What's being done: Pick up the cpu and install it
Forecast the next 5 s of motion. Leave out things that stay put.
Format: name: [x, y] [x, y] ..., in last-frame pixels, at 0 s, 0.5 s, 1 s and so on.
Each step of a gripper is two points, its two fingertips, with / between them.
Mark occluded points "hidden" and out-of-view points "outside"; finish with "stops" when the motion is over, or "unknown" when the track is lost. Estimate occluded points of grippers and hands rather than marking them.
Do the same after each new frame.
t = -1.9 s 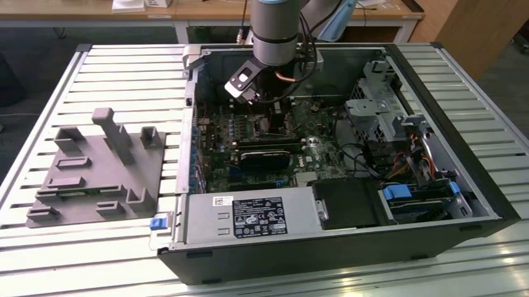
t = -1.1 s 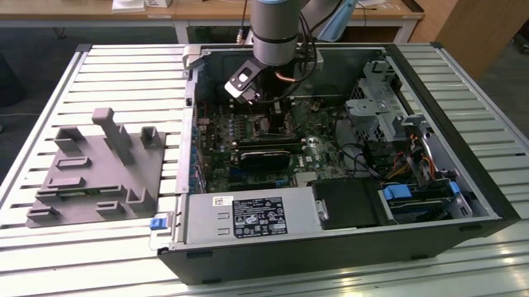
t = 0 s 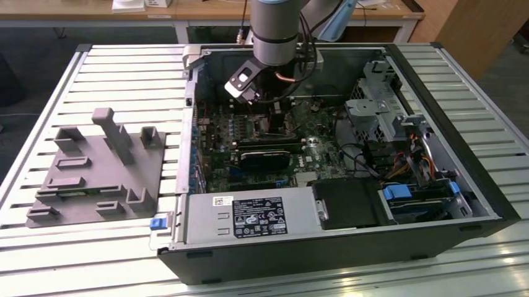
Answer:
gripper: [273, 136]/[270, 122] [273, 137]/[270, 123] [273, 137]/[270, 123] [273, 137]/[270, 123] [273, 138]/[270, 122] [273, 137]/[270, 121] [273, 135]/[270, 119] [273, 133]/[271, 120] [273, 129]/[271, 123] stops

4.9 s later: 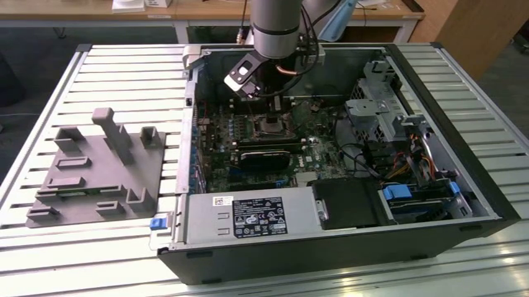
gripper: [272, 126]/[272, 125] [272, 125]/[272, 125] [272, 125]/[272, 124] [272, 123]/[272, 123] [273, 121]/[272, 121] [273, 116]/[273, 116] [274, 110]/[274, 110] [274, 110]/[274, 110] [275, 111]/[275, 111] [282, 111]/[282, 111] [288, 110]/[288, 110]

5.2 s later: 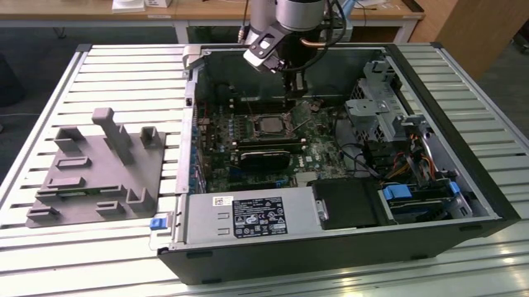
gripper: [290, 110]/[290, 110] [293, 109]/[293, 109] [296, 109]/[296, 108] [299, 109]/[299, 109] [300, 109]/[300, 109] [301, 109]/[301, 109] [304, 109]/[304, 109] [307, 109]/[307, 109] [309, 109]/[309, 108] [313, 109]/[312, 109] [315, 109]/[315, 109]

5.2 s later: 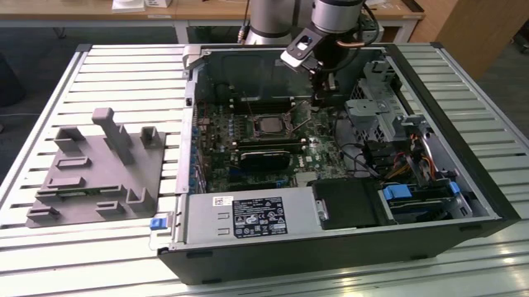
metal CPU socket retention plate: [301, 116] [301, 116] [301, 116] [299, 115] [297, 114] [294, 113] [292, 112] [291, 112] [289, 112] [287, 113] [283, 116]
gripper: [316, 109]/[315, 109] [317, 110]/[317, 109] [316, 112]/[316, 112] [313, 112]/[313, 112] [308, 112]/[308, 112] [304, 113]/[304, 113] [301, 113]/[301, 113] [299, 114]/[299, 114] [296, 115]/[296, 114] [294, 115]/[294, 115] [292, 116]/[292, 116]

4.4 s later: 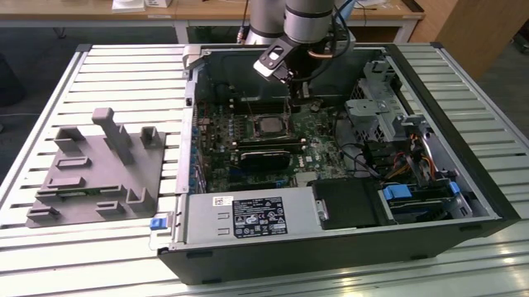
metal CPU socket retention plate: [288, 112] [284, 115] [280, 118] [276, 121] [272, 125] stops
gripper: [294, 115]/[294, 115] [292, 116]/[292, 116] [290, 117]/[290, 117] [287, 118]/[287, 117] [285, 118]/[285, 118] [283, 119]/[283, 119] [281, 120]/[281, 119] [279, 121]/[279, 121] [276, 122]/[276, 122] [274, 123]/[274, 123] [271, 124]/[271, 124]

